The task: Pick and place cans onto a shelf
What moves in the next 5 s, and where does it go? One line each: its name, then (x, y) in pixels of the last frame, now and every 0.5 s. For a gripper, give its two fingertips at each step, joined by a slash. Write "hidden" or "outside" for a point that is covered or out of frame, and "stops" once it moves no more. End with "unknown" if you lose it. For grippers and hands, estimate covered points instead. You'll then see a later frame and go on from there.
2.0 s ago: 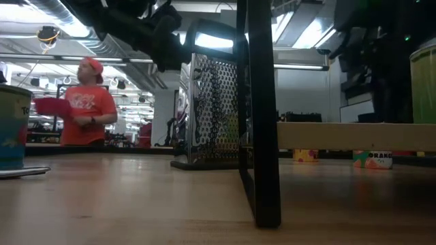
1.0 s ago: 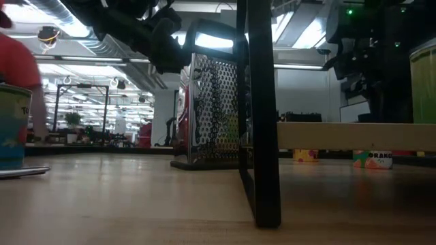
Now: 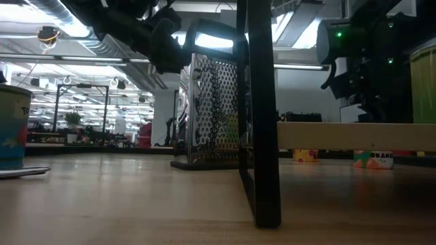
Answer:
white and orange can: (373, 150) (378, 149) (358, 84) (390, 25) hidden hidden hidden hidden hidden hidden hidden
right gripper: (356, 146)/(394, 147) (359, 145)/(397, 146) (343, 75)/(375, 75) (362, 14)/(416, 12) outside outside outside outside outside outside outside

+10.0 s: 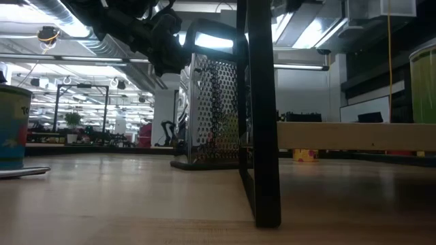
short yellow can with pink spots: (306, 152) (306, 152) (306, 152) (306, 152) (306, 152) (306, 152) (308, 152) (308, 135) (300, 91) (334, 48) (394, 64)
left gripper: (179, 69)/(191, 63) (159, 53)/(192, 48) (115, 30)/(147, 15) (98, 26)/(128, 10) (99, 29)/(129, 13) (99, 29)/(129, 13) (99, 29)/(129, 13) (99, 29)/(129, 13) (99, 29)/(129, 14) (98, 30)/(128, 16) (98, 30)/(127, 17)
right gripper: (286, 12)/(294, 10) (306, 23)/(315, 20) (298, 71)/(307, 67) (302, 101)/(309, 101) (302, 128)/(319, 129) (294, 144)/(320, 145) (296, 151)/(318, 154) (298, 131)/(315, 133) (293, 80)/(304, 82) (327, 26)/(363, 27) (375, 30)/(422, 39)

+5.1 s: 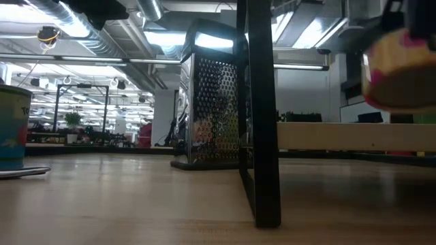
short yellow can with pink spots: (406, 70) (426, 97) (431, 106) stops
left gripper: (98, 30)/(127, 17) (98, 30)/(127, 17) (98, 30)/(127, 17) (97, 31)/(126, 17) (95, 34)/(123, 16) (63, 49)/(92, 35) (33, 51)/(66, 44) (7, 53)/(41, 52) outside outside outside
right gripper: (385, 34)/(433, 45) (400, 44)/(435, 54) (402, 41)/(435, 48) outside outside (334, 29)/(345, 27) (301, 45)/(310, 44) (283, 62)/(291, 61) (278, 64)/(284, 63) stops

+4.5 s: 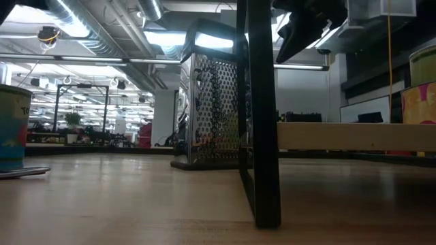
green and blue tomato can: (4, 127) (4, 127) (5, 127) (7, 127) (8, 128) hidden hidden hidden hidden hidden (307, 26)
right gripper: (276, 63)/(282, 63) (276, 63)/(282, 63) (276, 63)/(282, 63) (276, 63)/(282, 63) (275, 60)/(282, 60) (270, 49)/(280, 48) (266, 38)/(279, 36) (262, 29)/(278, 27) outside outside outside

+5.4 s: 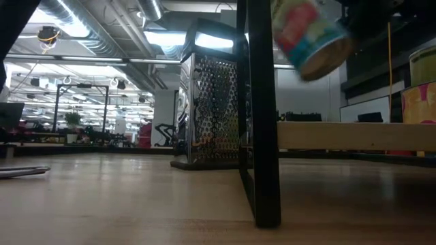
green and blue tomato can: (309, 34) (313, 45) (309, 48) (307, 66) (306, 71) (303, 81) (301, 85) (291, 88) stops
left gripper: (270, 3)/(330, 10) (274, 5)/(335, 24) (279, 8)/(332, 33) (279, 23)/(330, 46) (280, 31)/(330, 59) (280, 43)/(330, 80) (281, 47)/(331, 89) (284, 47)/(332, 91) (287, 40)/(334, 84) (274, 8)/(325, 56) outside

